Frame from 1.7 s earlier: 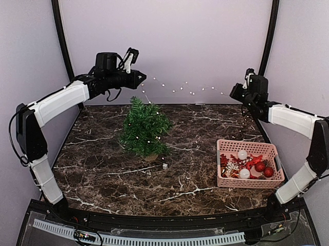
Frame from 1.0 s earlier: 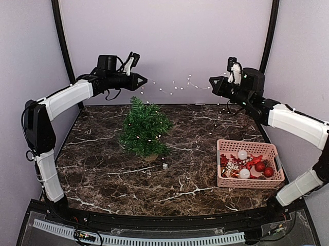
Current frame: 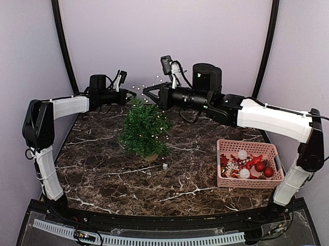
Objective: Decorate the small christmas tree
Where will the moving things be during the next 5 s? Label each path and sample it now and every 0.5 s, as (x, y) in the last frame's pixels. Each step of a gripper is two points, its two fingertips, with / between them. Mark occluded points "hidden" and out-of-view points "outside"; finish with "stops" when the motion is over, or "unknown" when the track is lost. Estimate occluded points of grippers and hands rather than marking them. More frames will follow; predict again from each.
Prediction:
string of fairy lights: (150, 119) (146, 122) (144, 123) (144, 123) (144, 123) (144, 123) (145, 124) (145, 133) (147, 134) (147, 134) (151, 132)
robot's left gripper: (135, 95)/(135, 95) (132, 96)/(133, 96) (114, 91)/(123, 90) (118, 92)/(124, 91) (128, 102)/(131, 102) (131, 102)/(131, 102) (118, 93)/(119, 93) (110, 108)/(111, 108) (111, 119)/(116, 117) (122, 114)/(127, 114) (126, 116)/(126, 116)
robot's right gripper: (144, 92)/(144, 92) (134, 114)/(134, 114) (136, 115)/(136, 115) (138, 115)/(138, 115) (140, 113)/(140, 113) (148, 111)/(148, 111) (158, 99)/(158, 99) (165, 104)/(165, 104) (163, 116)/(163, 116) (163, 115)/(163, 115) (178, 108)/(178, 108)

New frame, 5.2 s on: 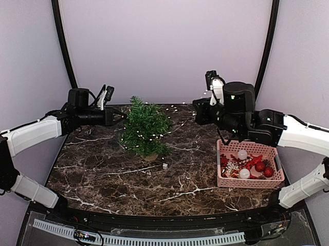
string of fairy lights: (154, 131) (156, 137) (156, 137) (155, 133) (153, 133) (149, 136) (149, 135) (149, 134) (149, 134) (150, 133) (152, 133)
robot's right gripper: (194, 103)/(194, 103) (212, 113)/(212, 113) (212, 116)/(212, 116) (183, 106)/(183, 106) (185, 119)/(185, 119) (174, 133)/(174, 133) (172, 122)/(172, 122) (168, 126)/(168, 126) (165, 120)/(165, 120) (169, 120)/(174, 121) (187, 118)/(198, 118)

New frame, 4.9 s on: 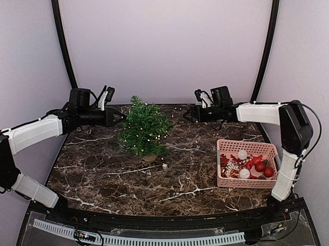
string of fairy lights: (152, 133) (154, 132) (154, 132) (154, 132) (154, 132) (154, 131) (149, 127) (147, 126) stops
robot's left gripper: (125, 117)/(126, 117) (125, 117)/(126, 117) (125, 117)/(126, 117) (125, 117)/(126, 117) (125, 117)/(126, 117) (117, 112)/(125, 113) (113, 76)/(124, 76) (136, 85)/(143, 84) (140, 84)/(146, 82) (144, 85)/(148, 82) (148, 86)/(150, 84)
robot's right gripper: (184, 116)/(195, 116) (210, 124)/(220, 123) (212, 128)/(219, 126) (213, 131)/(218, 130) (213, 133)/(214, 133) (212, 112)/(212, 112) (189, 74)/(189, 74) (167, 69)/(167, 69) stops

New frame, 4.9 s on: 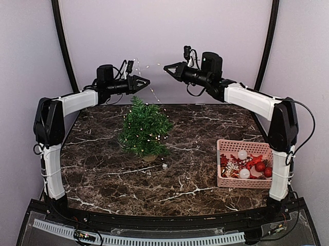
string of fairy lights: (146, 125) (146, 126) (144, 127) (143, 129) (142, 131) (141, 132) (140, 133) (139, 134) (140, 135) (142, 136) (143, 136)
robot's left gripper: (147, 85)/(150, 83) (148, 84)/(148, 84) (137, 90)/(137, 89) (128, 99)/(129, 99) (125, 109)/(126, 109) (113, 121)/(120, 121) (109, 131)/(117, 132) (107, 141)/(117, 143) (93, 145)/(104, 141) (95, 126)/(103, 119) (105, 138)/(112, 132)
robot's right gripper: (164, 69)/(164, 69) (165, 71)/(165, 71) (152, 80)/(152, 80) (136, 103)/(136, 103) (124, 134)/(124, 134) (124, 146)/(124, 146) (125, 145)/(125, 145) (119, 134)/(119, 134) (124, 140)/(124, 140) (138, 152)/(138, 152) (153, 155)/(153, 155)

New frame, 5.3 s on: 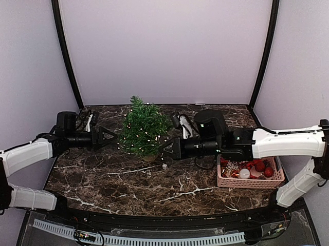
robot's left gripper: (111, 141)/(117, 137) (115, 143)/(119, 139) (120, 146)/(122, 144) (120, 146)/(123, 144) (121, 148)/(123, 146) (121, 148)/(123, 146) (122, 148)/(123, 147) (120, 147)/(123, 145) (113, 141)/(119, 138) (108, 141)/(115, 138) (107, 141)/(114, 138)
robot's right gripper: (160, 150)/(160, 150) (167, 146)/(167, 146) (173, 145)/(173, 145) (171, 143)/(171, 143) (172, 153)/(172, 153) (165, 153)/(165, 153) (160, 164)/(160, 164) (163, 162)/(167, 162) (172, 161)/(183, 161) (173, 164)/(181, 162) (164, 167)/(170, 165)

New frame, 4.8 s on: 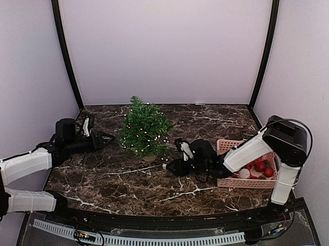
string of fairy lights: (146, 136) (146, 136) (146, 136) (146, 135) (145, 134) (143, 133) (143, 133) (145, 134) (145, 134) (142, 132) (140, 131)
small green Christmas tree: (145, 130) (145, 130) (145, 130) (145, 130) (144, 130) (142, 129) (142, 129) (144, 130) (143, 129) (141, 128) (139, 128)
robot's left gripper: (107, 141)/(114, 138) (107, 142)/(114, 138) (107, 142)/(114, 139) (110, 142)/(116, 139) (112, 143)/(117, 141) (115, 146)/(119, 144) (120, 146)/(124, 145) (124, 149)/(125, 148) stops
robot's right gripper: (167, 167)/(174, 165) (163, 168)/(167, 166) (166, 164)/(168, 164) (164, 154)/(165, 154) (161, 146)/(162, 146) (159, 145)/(160, 144) (159, 144)/(160, 144) (159, 145)/(160, 145) (157, 144)/(158, 144) (155, 142)/(156, 142) (152, 141)/(153, 141)

